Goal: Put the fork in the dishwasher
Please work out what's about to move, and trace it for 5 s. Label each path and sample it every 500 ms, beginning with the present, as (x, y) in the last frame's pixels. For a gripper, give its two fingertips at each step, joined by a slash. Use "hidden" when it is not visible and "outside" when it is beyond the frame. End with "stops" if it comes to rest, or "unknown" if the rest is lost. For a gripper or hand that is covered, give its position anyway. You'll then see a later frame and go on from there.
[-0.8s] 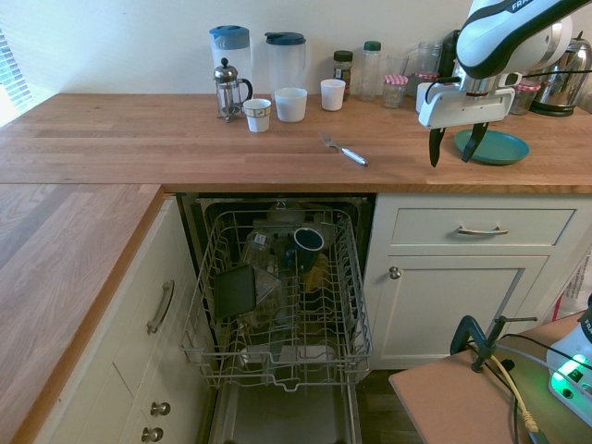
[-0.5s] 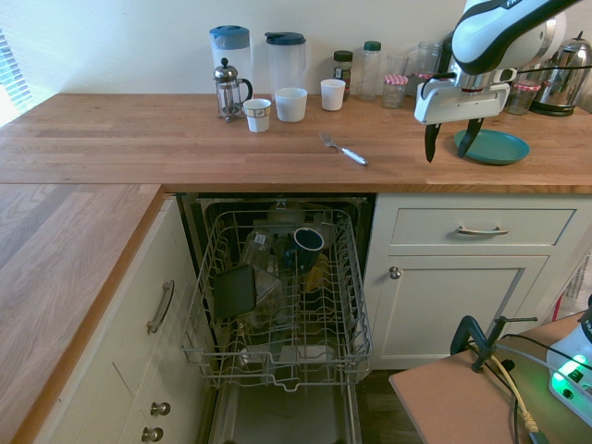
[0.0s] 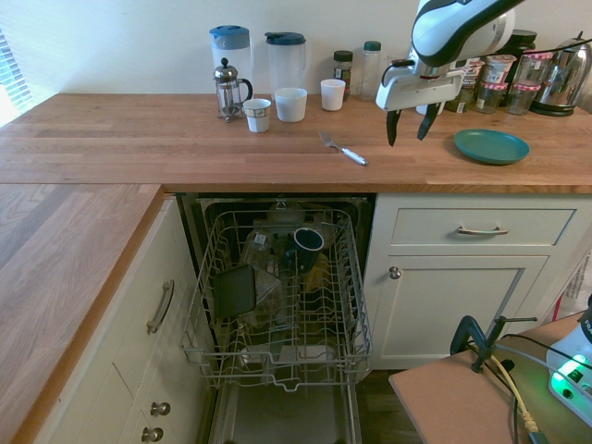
white-handled fork: (343, 150) (343, 150) (343, 150) (343, 150) (343, 150) (343, 150) (342, 151) (342, 148) (342, 145) (341, 141) (336, 159)
robot gripper: (391, 145)/(420, 140) (347, 146)/(373, 140) (335, 153)/(361, 146) (330, 157)/(355, 149) (329, 157)/(354, 149) (328, 156)/(350, 150) (333, 155)/(346, 151) (335, 151)/(344, 149) (337, 147)/(344, 146) (338, 143)/(344, 143) (333, 161)/(339, 161)

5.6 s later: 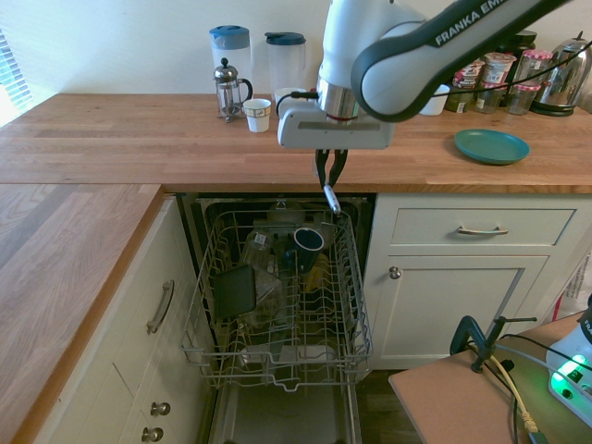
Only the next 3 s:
white-handled fork: (327, 187) (321, 238) (315, 289) (319, 300) (319, 312) (306, 326) (306, 326)
robot gripper: (324, 190)/(330, 190) (318, 240)/(325, 240) (313, 290)/(320, 290) (316, 301)/(324, 301) (317, 309)/(327, 309) (308, 303)/(333, 303) (302, 291)/(337, 290)

